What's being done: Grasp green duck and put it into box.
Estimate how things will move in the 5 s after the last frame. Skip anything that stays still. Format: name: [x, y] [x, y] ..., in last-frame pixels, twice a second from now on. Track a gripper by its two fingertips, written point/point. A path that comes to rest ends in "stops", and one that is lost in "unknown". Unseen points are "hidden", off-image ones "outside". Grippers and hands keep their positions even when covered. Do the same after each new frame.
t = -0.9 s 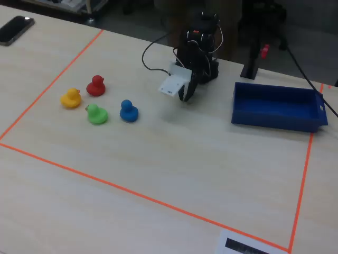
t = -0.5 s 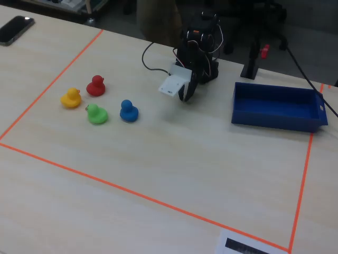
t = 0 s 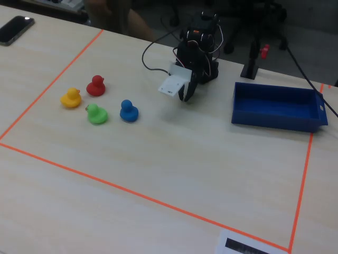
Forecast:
gripper: [183, 100]/[184, 100] [183, 100]/[184, 100] [183, 100]/[184, 100] [183, 100]/[184, 100] [184, 100]/[185, 101] [171, 94]/[180, 98] [116, 65]/[129, 78] [81, 78]/[87, 93] [79, 90]/[84, 106] [92, 104]/[98, 119] [93, 109]/[99, 124]

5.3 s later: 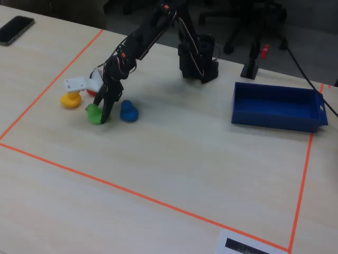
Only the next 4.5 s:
green duck: [96, 114] [92, 114] [113, 99] [190, 92] hidden hidden [271, 108] stops
gripper: [94, 111]/[99, 126] [89, 113]/[90, 116] [99, 98]/[99, 99] [207, 93]/[209, 94] [268, 94]/[271, 94] [255, 107]/[276, 110] [209, 95]/[209, 95] [175, 96]/[175, 96] [176, 104]/[176, 104] [181, 99]/[181, 99]

